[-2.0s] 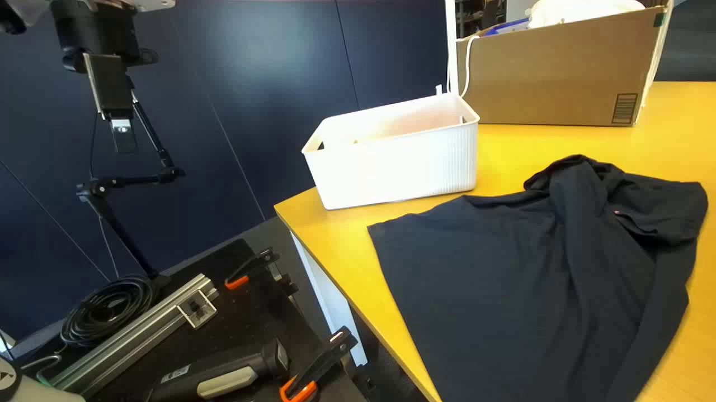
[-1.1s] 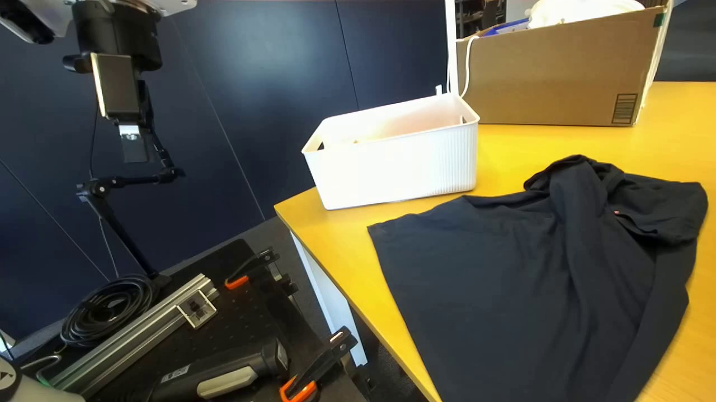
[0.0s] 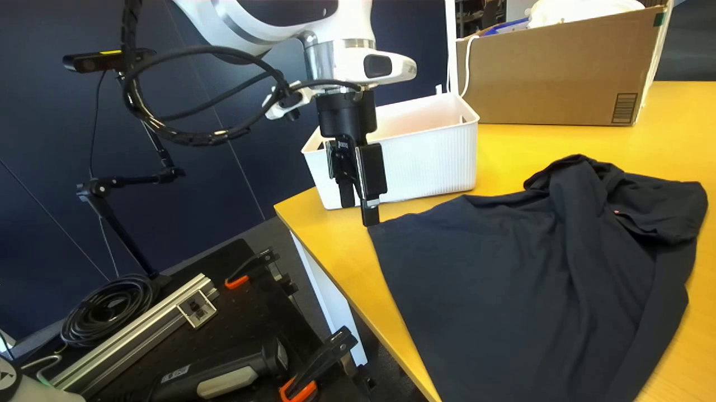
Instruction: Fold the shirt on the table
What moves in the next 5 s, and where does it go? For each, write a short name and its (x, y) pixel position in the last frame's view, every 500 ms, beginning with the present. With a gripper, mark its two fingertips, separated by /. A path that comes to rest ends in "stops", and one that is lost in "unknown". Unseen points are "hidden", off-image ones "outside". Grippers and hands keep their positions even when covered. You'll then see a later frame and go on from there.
dark navy shirt: (543, 288) (543, 288) (543, 288) (543, 288) (543, 288) (543, 288) (542, 288) (536, 286) (528, 284) (499, 276) (483, 271)
gripper: (371, 224)/(349, 207) (359, 232)/(339, 215) (374, 258)/(354, 236) (414, 232)/(388, 215) (412, 228)/(387, 213) (401, 235)/(377, 221) (397, 232)/(382, 223) (391, 225)/(389, 223) (382, 222)/(381, 222) (348, 203)/(347, 202) (348, 180)/(347, 179)

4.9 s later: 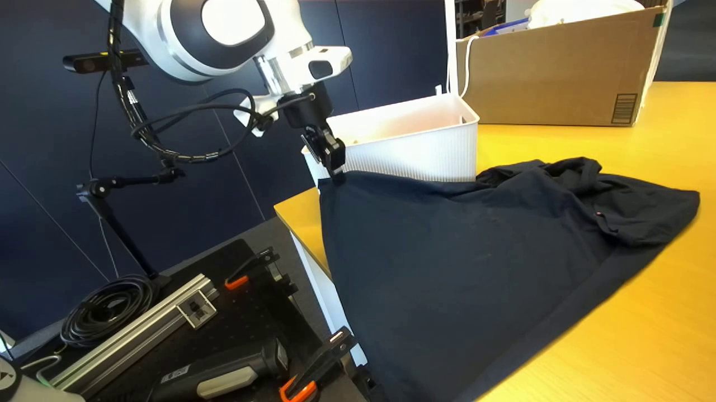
dark navy shirt: (479, 270) (493, 274) (503, 280) (511, 289) (518, 297) (522, 300) (525, 301) (529, 298) (533, 296) (527, 296) (511, 306)
gripper: (341, 182)/(340, 182) (397, 185)/(396, 184) (433, 242)/(432, 240) (430, 331)/(429, 328) (451, 394)/(448, 381) (466, 398)/(454, 343) (451, 337)/(435, 286) (428, 352)/(417, 304) (428, 350)/(420, 319) (433, 331)/(431, 327) (439, 323)/(439, 323)

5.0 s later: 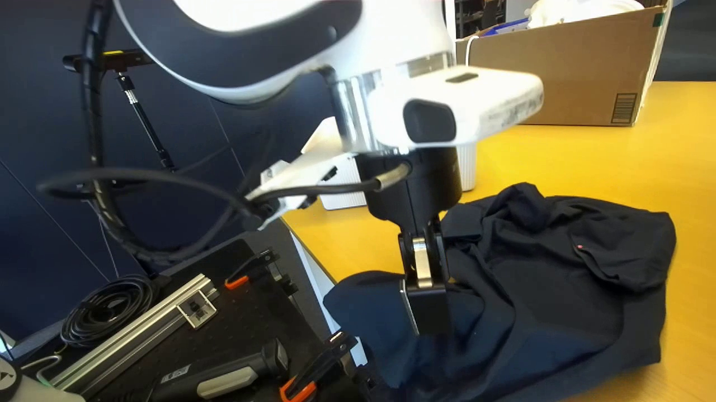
dark navy shirt: (511, 306) (510, 313) (528, 316) (544, 324) (548, 326) stops
gripper: (439, 323)/(439, 323) (492, 258)/(492, 258) (492, 258)/(492, 258) (487, 278)/(487, 278) (489, 285)/(489, 282) (513, 311)/(506, 270) (468, 287)/(463, 229) (396, 289)/(401, 242) (389, 317)/(398, 266) (419, 331)/(421, 283) (423, 333)/(423, 292)

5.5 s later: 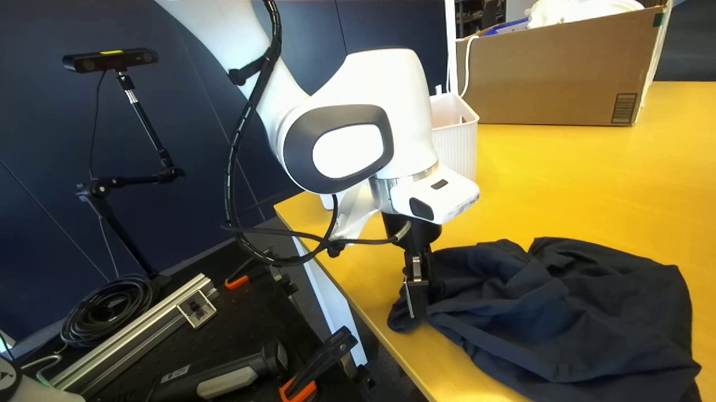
dark navy shirt: (557, 319) (556, 301) (548, 289) (555, 315) (562, 337) (562, 339) (562, 340) (561, 340) (561, 338) (561, 336) (574, 287)
gripper: (427, 311)/(426, 293) (430, 240)/(428, 233) (447, 215)/(446, 207) (496, 284)/(495, 271) (569, 293)/(565, 279) (562, 354)/(557, 332) (632, 364)/(601, 292) (548, 298)/(528, 244) (517, 357)/(504, 299) (513, 371)/(501, 320) (515, 360)/(510, 337)

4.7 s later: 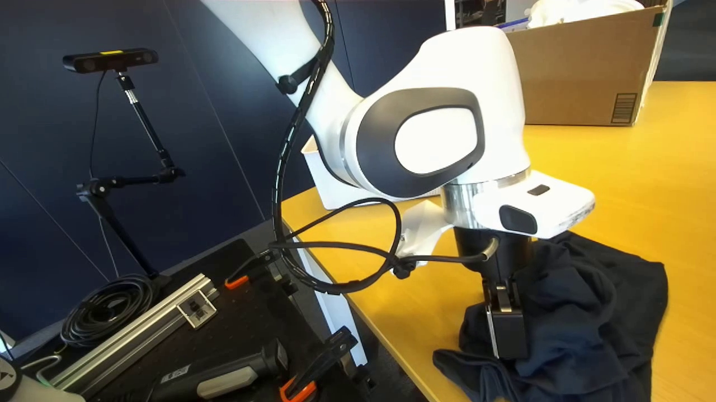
dark navy shirt: (560, 335) (581, 263) (602, 190) (614, 121) (516, 88) (417, 56) (407, 81) (403, 111) (401, 137) stops
gripper: (513, 368)/(503, 326) (521, 350)/(517, 337) (592, 234)/(592, 234) (602, 14)/(602, 14) outside outside (401, 45)/(401, 45) (400, 114)/(400, 114) (404, 125)/(398, 126) (412, 77)/(396, 82) (383, 50)/(367, 56)

